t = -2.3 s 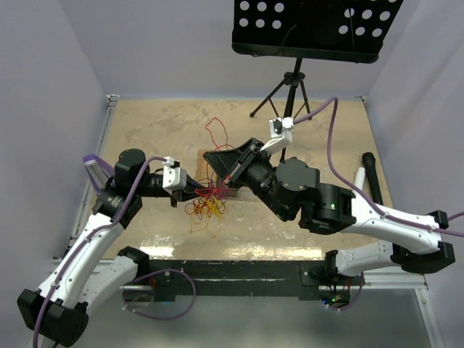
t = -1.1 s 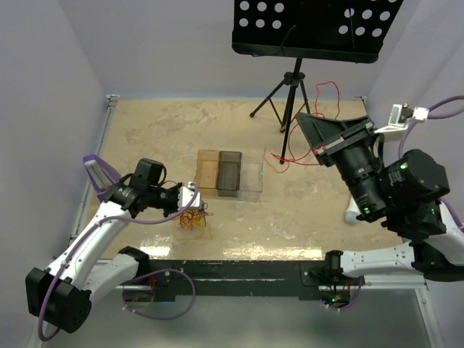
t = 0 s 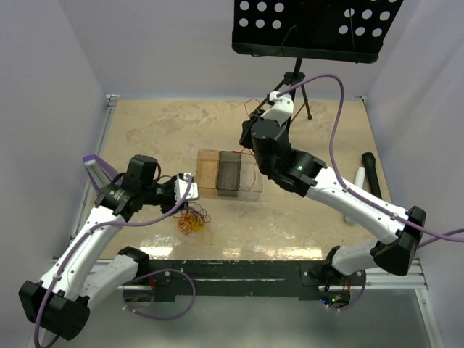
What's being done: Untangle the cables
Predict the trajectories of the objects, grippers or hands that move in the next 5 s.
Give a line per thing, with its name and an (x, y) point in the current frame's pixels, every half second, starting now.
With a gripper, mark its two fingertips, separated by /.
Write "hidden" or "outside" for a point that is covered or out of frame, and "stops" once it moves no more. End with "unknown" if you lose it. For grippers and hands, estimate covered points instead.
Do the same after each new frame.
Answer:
red cable: (252, 145) (255, 148) (256, 158) (256, 168) (257, 170) (257, 170) (256, 169) (255, 165) (255, 164) (260, 163) (265, 155)
robot's left gripper: (189, 192)/(191, 207) (190, 180)/(193, 204) (190, 178)/(194, 203) (190, 178)/(194, 202) (190, 178)/(194, 203) (190, 180)/(194, 204) (190, 180)/(194, 204) (190, 180)/(194, 205) (191, 181)/(194, 205) (191, 185)/(194, 208) (192, 186)/(195, 209)
robot's right gripper: (245, 122)/(245, 122) (245, 128)/(245, 128) (247, 139)/(247, 139) (250, 153)/(250, 153) (254, 167)/(254, 167) (240, 160)/(252, 160) (247, 149)/(262, 152) (270, 164)/(284, 170) (266, 169)/(277, 175) (275, 166)/(275, 166) (281, 148)/(281, 148)

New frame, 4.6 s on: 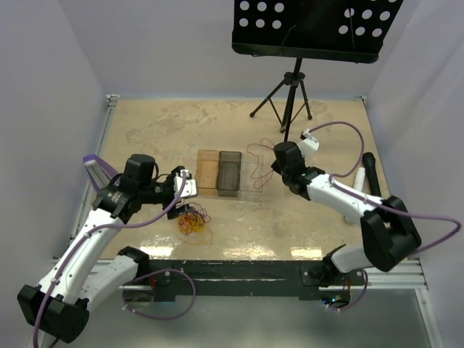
red cable: (261, 163) (266, 153) (287, 111) (278, 120) (264, 136) (267, 144) (276, 145) (267, 153) (253, 159) (248, 166) (249, 172)
robot's right gripper: (278, 161)/(278, 161) (279, 149)/(279, 149) (301, 98)/(301, 98) (292, 101)/(292, 101) (276, 109)/(276, 109) (281, 130)/(281, 130) (299, 127)/(299, 127) (279, 134)/(279, 134) (264, 142)/(264, 142) (250, 151)/(250, 151) (255, 163)/(255, 163)

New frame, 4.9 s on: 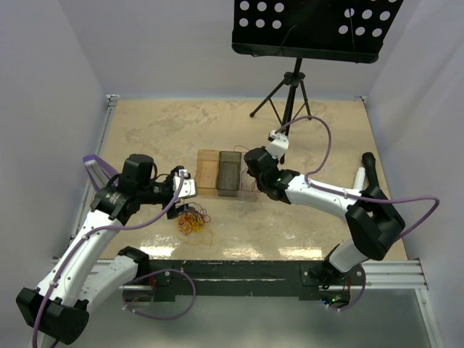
robot's right gripper: (255, 162)/(255, 162) (253, 172)/(253, 172) (248, 174)/(249, 174) (243, 164)/(253, 167) (228, 154)/(242, 157) (227, 160)/(236, 160) (229, 158)/(231, 158) (237, 147)/(237, 147) (235, 169)/(235, 169) (244, 156)/(244, 156) (240, 165)/(240, 165)

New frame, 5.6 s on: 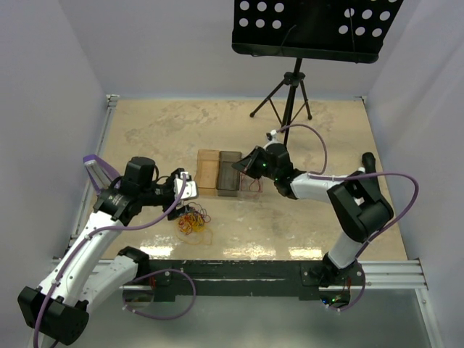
purple cable: (195, 215) (195, 215) (195, 215) (195, 215) (195, 215) (194, 214) (193, 213) (192, 212) (192, 212) (192, 212) (190, 205)
robot's left gripper: (191, 187)/(194, 210) (191, 187)/(194, 210) (191, 187)/(194, 209) (191, 187)/(194, 209) (191, 187)/(194, 209) (192, 186)/(196, 208) (181, 176)/(188, 196) (162, 183)/(168, 204) (174, 191)/(176, 211) (178, 196)/(179, 206) (176, 195)/(176, 195)
robot's right gripper: (234, 166)/(234, 166) (248, 164)/(248, 164) (253, 158)/(253, 158) (248, 167)/(248, 167) (245, 158)/(252, 162) (248, 158)/(250, 159) (225, 160)/(237, 161) (194, 206)/(203, 200) (194, 198)/(202, 194) (206, 197)/(212, 195) (204, 200)/(214, 196)

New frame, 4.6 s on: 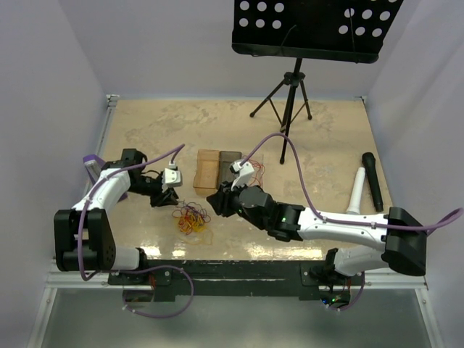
purple cable: (192, 212) (189, 202) (186, 190) (186, 185) (186, 185) (181, 177) (176, 169) (174, 174) (167, 173) (172, 166) (192, 157)
yellow and red cable tangle: (193, 224) (189, 220) (186, 213) (187, 211) (190, 214) (188, 210) (187, 205) (190, 208) (182, 207) stops
robot's left gripper: (178, 198)/(179, 203) (175, 191)/(175, 191) (174, 177)/(174, 177) (173, 170)/(173, 170) (175, 175)/(175, 176) (182, 178)/(183, 208) (185, 170)/(185, 199) (185, 166)/(185, 188) (185, 175)/(185, 181) (187, 180)/(187, 183) (189, 187)/(188, 190)
robot's right gripper: (207, 198)/(213, 196) (202, 204)/(214, 199) (198, 198)/(212, 191) (178, 191)/(194, 182) (184, 181)/(184, 181) (181, 152)/(181, 152) (175, 159)/(175, 159) (167, 161)/(167, 161) (159, 163)/(159, 163) (154, 153)/(154, 153) (187, 115)/(187, 115)

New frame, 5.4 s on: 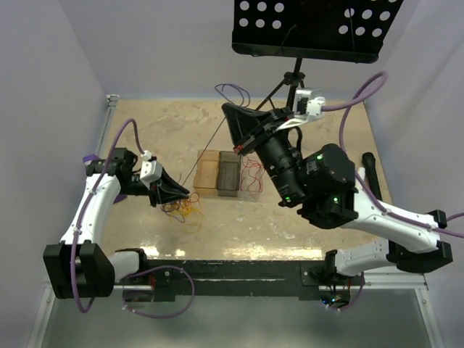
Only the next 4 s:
purple cable: (208, 151) (254, 135) (282, 134) (262, 138) (223, 144) (191, 150) (199, 153) (201, 165) (193, 180)
yellow and red cable tangle: (186, 210) (223, 212) (288, 218) (287, 219) (261, 219) (239, 219) (239, 219) (235, 220) (229, 219)
robot's left gripper: (189, 192)/(189, 195) (187, 194)/(187, 197) (186, 188)/(186, 195) (191, 187)/(190, 201) (203, 180)/(197, 208) (211, 180)/(203, 204) (208, 184)/(208, 184) (202, 177)/(202, 177) (196, 170)/(196, 170)
robot's right gripper: (227, 101)/(227, 101) (385, 60)/(385, 60) (291, 77)/(291, 77) (240, 37)/(240, 37) (182, 85)/(182, 85) (169, 93)/(169, 93) (190, 104)/(190, 104) (209, 134)/(209, 134) (194, 162)/(194, 162)

